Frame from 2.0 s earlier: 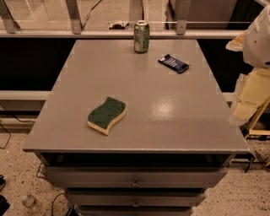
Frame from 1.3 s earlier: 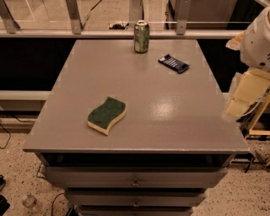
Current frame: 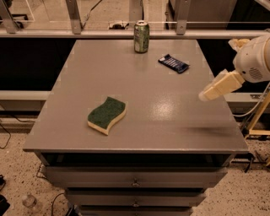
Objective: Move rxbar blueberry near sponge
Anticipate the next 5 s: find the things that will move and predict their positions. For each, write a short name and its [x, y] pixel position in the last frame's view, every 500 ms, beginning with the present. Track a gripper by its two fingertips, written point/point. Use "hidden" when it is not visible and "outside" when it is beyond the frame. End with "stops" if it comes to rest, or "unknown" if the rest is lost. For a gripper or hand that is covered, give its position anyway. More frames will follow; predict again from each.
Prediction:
white gripper with yellow fingers: [201, 97]/[230, 42] [200, 96]/[231, 44] [197, 92]/[229, 45] [193, 86]/[224, 45] [189, 80]/[219, 45] [186, 74]/[214, 46] [182, 70]/[211, 46] [178, 68]/[205, 45] [173, 69]/[198, 46] [170, 69]/[195, 47] [168, 70]/[193, 49]

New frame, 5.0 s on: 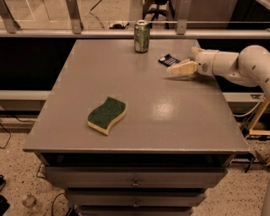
white gripper with yellow fingers: [168, 70]/[193, 49] [166, 72]/[188, 53] [165, 70]/[186, 55] [167, 68]/[181, 56] [171, 63]/[178, 57] stops

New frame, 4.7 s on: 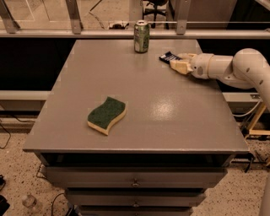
dark blue rxbar blueberry: [174, 61] [174, 61] [174, 61] [174, 61] [174, 61] [174, 61] [174, 61] [175, 55] [179, 41] [187, 36] [194, 31]
white gripper with yellow fingers: [171, 63]/[178, 57] [171, 63]/[178, 57] [171, 63]/[178, 57] [171, 63]/[178, 57] [171, 63]/[178, 57] [171, 63]/[178, 57] [171, 63]/[178, 57] [172, 58]/[179, 51] [178, 44]/[185, 35] [186, 39]/[193, 29] [194, 35]/[201, 23]

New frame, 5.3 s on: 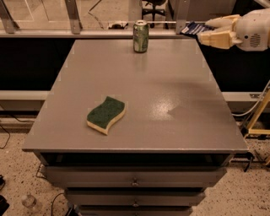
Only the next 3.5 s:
dark blue rxbar blueberry: [200, 32] [198, 53] [189, 90] [171, 107] [154, 117] [147, 122] [146, 126] [146, 131]
white gripper with yellow fingers: [199, 38]/[207, 24] [198, 60]/[204, 46] [188, 98]/[194, 84] [172, 115]/[177, 99] [156, 125]/[161, 109] [149, 130]/[151, 113] [148, 134]/[148, 116] [147, 140]/[148, 115]

